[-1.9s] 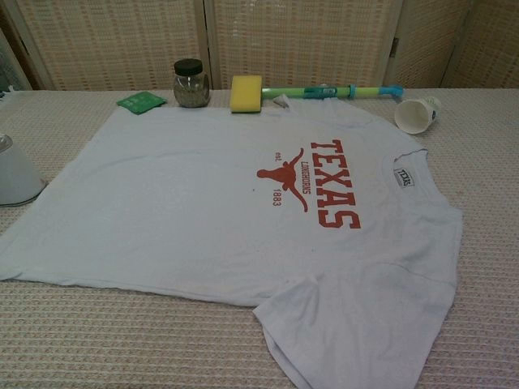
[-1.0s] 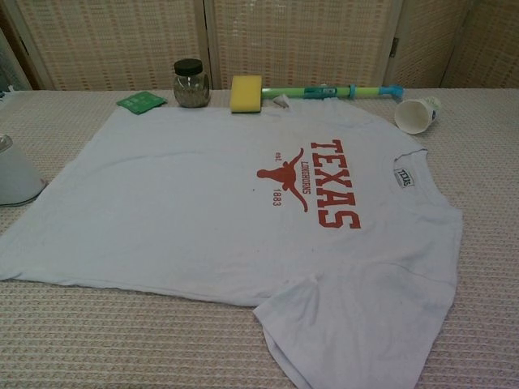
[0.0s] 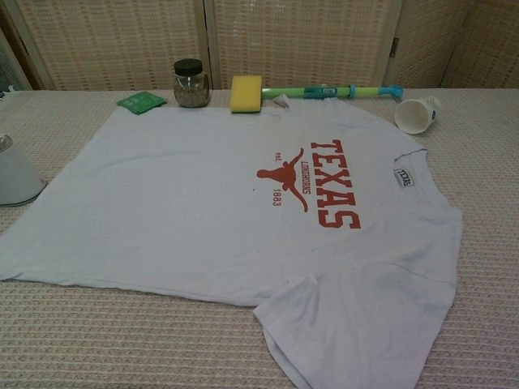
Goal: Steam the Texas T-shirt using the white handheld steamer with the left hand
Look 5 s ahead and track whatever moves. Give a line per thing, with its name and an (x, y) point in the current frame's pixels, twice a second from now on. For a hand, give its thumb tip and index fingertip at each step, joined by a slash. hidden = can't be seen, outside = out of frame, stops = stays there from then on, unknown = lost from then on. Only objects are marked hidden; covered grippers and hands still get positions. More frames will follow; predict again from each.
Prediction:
white handheld steamer: (3, 172) (3, 172) (5, 171) (11, 170) (28, 138) (88, 135) (144, 167) (104, 169) (43, 146) (77, 163) (69, 188)
left robot hand: outside outside outside outside (11, 135)/(9, 97) (65, 142)/(69, 105) (123, 164)/(133, 134) (87, 171)/(95, 142) (25, 156)/(26, 126) (55, 171)/(63, 137) (45, 193)/(57, 159)
right robot hand: outside outside outside outside (506, 197)/(460, 186) (460, 253)/(404, 228) (433, 289)/(372, 257) (433, 289)/(372, 260) (436, 285)/(375, 256) (443, 285)/(380, 256) (442, 284)/(378, 255)

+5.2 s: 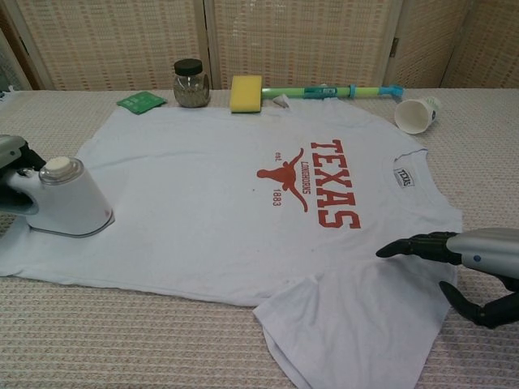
white handheld steamer: (57, 198) (31, 176) (110, 155) (137, 163) (59, 151) (34, 133) (7, 140) (9, 154) (14, 154) stops
left robot hand: (32, 203)/(44, 168) outside (90, 161)/(98, 128) (119, 164)/(125, 135) (42, 158)/(39, 130) (15, 143)/(12, 114) outside outside outside outside outside
right robot hand: (440, 283)/(376, 254) (444, 279)/(379, 251) (452, 278)/(384, 249) (454, 277)/(387, 248) (453, 276)/(385, 247) (451, 276)/(384, 248) (452, 278)/(383, 248) (455, 274)/(385, 243) (473, 252)/(402, 219) (488, 229)/(417, 195) outside

